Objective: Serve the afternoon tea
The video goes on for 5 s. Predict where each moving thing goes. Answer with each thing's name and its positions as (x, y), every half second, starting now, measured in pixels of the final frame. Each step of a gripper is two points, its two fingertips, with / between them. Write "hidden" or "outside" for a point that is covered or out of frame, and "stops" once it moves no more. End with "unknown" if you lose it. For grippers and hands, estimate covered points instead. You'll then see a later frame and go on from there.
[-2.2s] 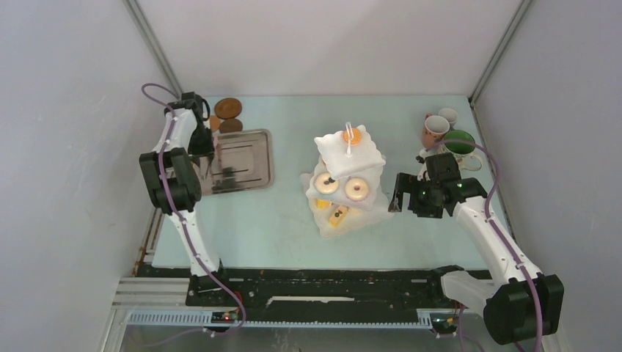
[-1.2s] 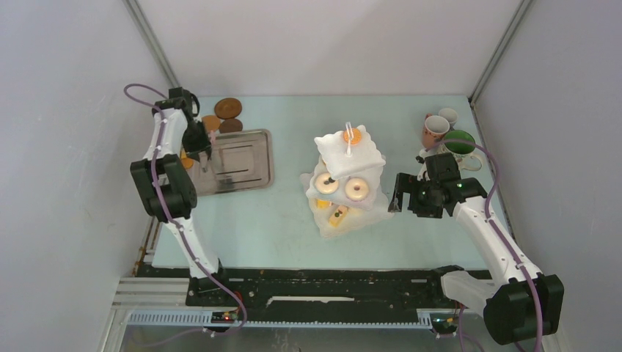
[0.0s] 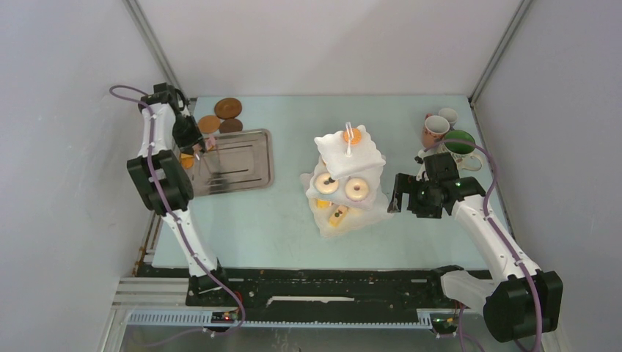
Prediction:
pink-tipped tongs: (202, 150) (202, 150) (205, 149) (209, 146) (247, 149) (291, 152) (307, 150) (310, 155) (312, 156) (301, 152) (254, 144)
round orange cookie: (207, 145) (207, 145) (207, 141) (211, 129) (260, 126) (316, 127) (331, 129) (333, 137) (334, 141) stops
robot's left gripper: (199, 155)/(206, 151) (199, 156)/(206, 153) (201, 158)/(207, 155) (206, 154)/(211, 152) (235, 149)/(241, 149) (282, 169)/(288, 172) (298, 158)/(304, 161) (300, 163)/(306, 166) (300, 163)/(309, 167) (290, 154)/(299, 157) (261, 146)/(270, 147)

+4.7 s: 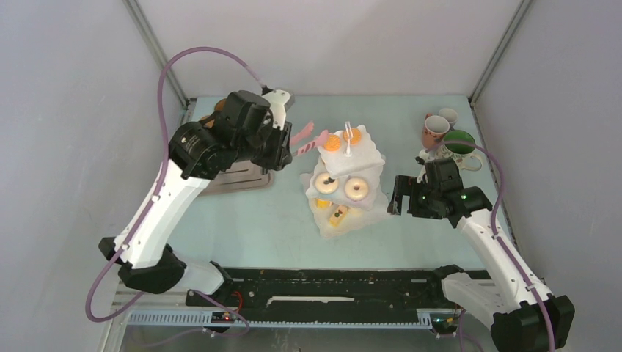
pink-tipped tongs: (293, 149) (218, 139) (190, 165) (187, 165) (185, 166) (185, 167) (186, 168) (187, 167) (187, 162) (203, 154) (243, 145)
robot's left gripper: (283, 155)/(291, 158) (211, 149)/(221, 146) (183, 174)/(191, 170) (187, 171)/(194, 166) (187, 171)/(193, 166) (186, 173)/(191, 167) (187, 174)/(192, 169) (188, 176)/(194, 171) (189, 174)/(193, 171) (207, 157)/(212, 154) (245, 158)/(251, 157)

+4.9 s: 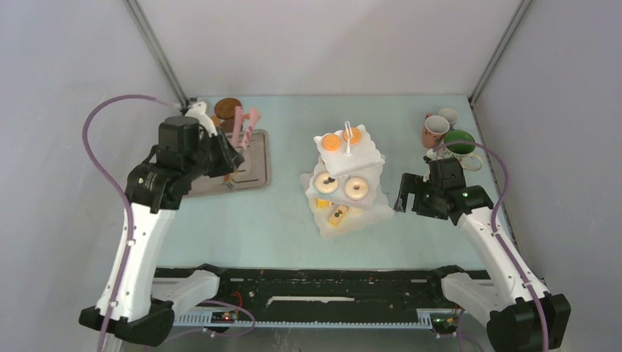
pink-tipped tongs: (237, 144) (289, 156) (333, 173) (333, 173) (335, 172) (334, 174) (334, 175) (327, 172) (286, 168) (233, 164) (187, 159)
round dark orange cookie: (246, 120) (312, 128) (357, 148) (357, 149) (358, 147) (356, 151) (357, 155) (354, 160) stops
robot's left gripper: (237, 159)/(242, 157) (280, 170)/(284, 171) (318, 188)/(322, 190) (320, 188)/(325, 190) (323, 185)/(328, 188) (320, 187)/(327, 190) (319, 189)/(327, 192) (312, 187)/(320, 190) (277, 194)/(285, 197) (216, 183)/(224, 179) (189, 163)/(193, 158)

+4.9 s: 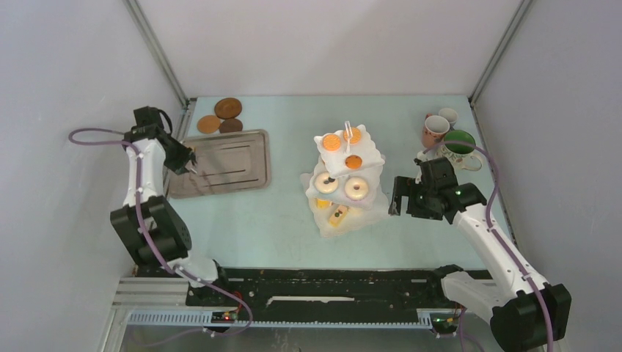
pink-tipped tongs: (187, 160) (186, 152) (190, 153) (199, 169) (204, 178) (197, 166) (198, 167) (204, 181) (203, 191) (198, 187) (194, 179)
rectangular yellow biscuit: (187, 152) (187, 152) (187, 152) hidden hidden hidden hidden hidden (196, 175) stops
robot's left gripper: (191, 169)/(195, 163) (185, 147)/(188, 142) (192, 153)/(194, 149) (209, 172)/(211, 168) (213, 183)/(215, 179) (201, 159)/(203, 155) (211, 173)/(213, 169) (216, 189)/(219, 186) (214, 200)/(216, 194) (211, 192)/(212, 186) (216, 173)/(217, 168)

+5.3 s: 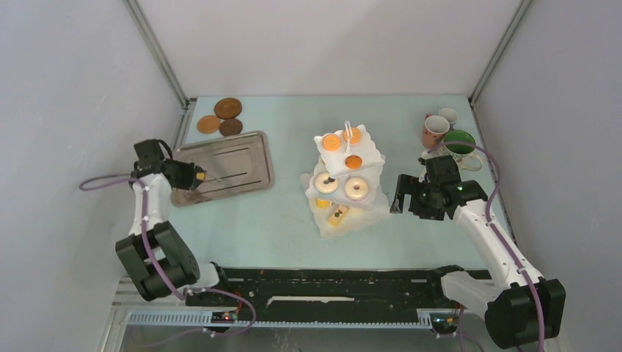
pink-tipped tongs: (193, 177) (199, 183) (200, 172) (200, 166) (200, 177) (200, 177) (204, 187) stops
robot's left gripper: (204, 178)/(205, 172) (220, 188)/(220, 182) (222, 177)/(222, 171) (208, 169)/(212, 164) (201, 192)/(207, 188) (200, 189)/(206, 185) (208, 203)/(214, 198) stops

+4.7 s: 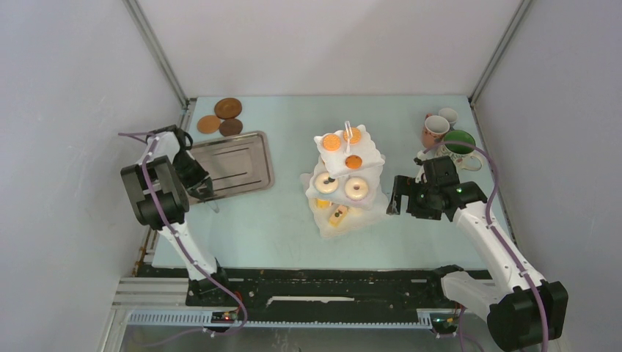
pink-tipped tongs: (202, 187) (203, 184) (204, 181) (199, 178) (194, 176) (190, 175) (191, 173) (191, 175) stops
robot's left gripper: (206, 200)/(213, 196) (208, 198)/(211, 196) (210, 192)/(216, 189) (198, 194)/(205, 190) (187, 186)/(194, 182) (184, 186)/(193, 182) (184, 186)/(192, 183) (185, 191)/(193, 187) (189, 192)/(195, 188) stops

